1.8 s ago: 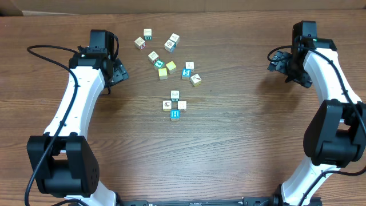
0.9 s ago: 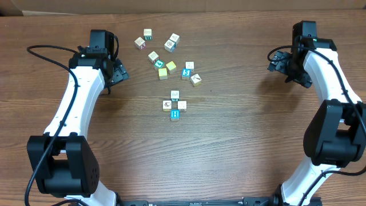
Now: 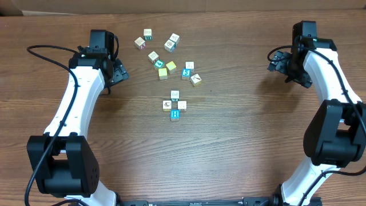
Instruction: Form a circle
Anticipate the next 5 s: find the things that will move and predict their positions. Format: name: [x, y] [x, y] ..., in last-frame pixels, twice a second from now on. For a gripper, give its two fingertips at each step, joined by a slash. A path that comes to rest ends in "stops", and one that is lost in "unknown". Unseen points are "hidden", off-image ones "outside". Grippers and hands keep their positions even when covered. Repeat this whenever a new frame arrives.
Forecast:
robot's left gripper: [91, 87]/[116, 75] [91, 87]/[116, 75] [91, 87]/[116, 75] [91, 87]/[116, 75] [86, 100]/[113, 86] [82, 126]/[110, 111] [83, 134]/[111, 119] [84, 134]/[111, 119] [84, 130]/[111, 115] [76, 79]/[102, 62] [59, 68]/[86, 50]

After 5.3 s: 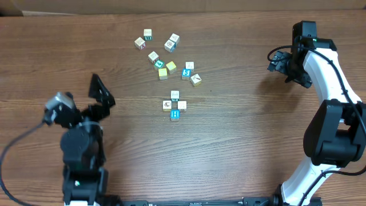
robot's left gripper: [69, 94]/[94, 78] [72, 113]/[96, 100] [71, 118]/[95, 107] [73, 121]/[97, 111] [79, 125]/[102, 113] [82, 128]/[105, 115] stops

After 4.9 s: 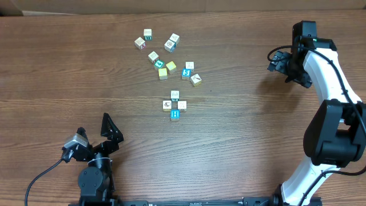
robot's right gripper: [279, 74]/[305, 84] [279, 74]/[305, 84] [279, 74]/[305, 84] [279, 74]/[305, 84] [279, 74]/[305, 84] [280, 73]/[306, 83] [283, 57]/[312, 69] [264, 48]/[297, 57] [273, 78]/[308, 89] [273, 80]/[308, 90] [268, 81]/[302, 91]

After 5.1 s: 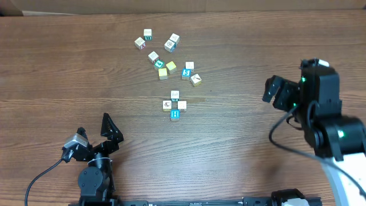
robot's right gripper: [270, 84]/[303, 93] [268, 115]/[300, 124] [264, 119]/[295, 127] [271, 87]/[303, 97] [282, 100]/[312, 111] [289, 93]/[320, 103] [288, 99]/[318, 108] [291, 103]/[321, 110] [287, 104]/[316, 111] [278, 109]/[306, 118] [277, 110]/[305, 120]

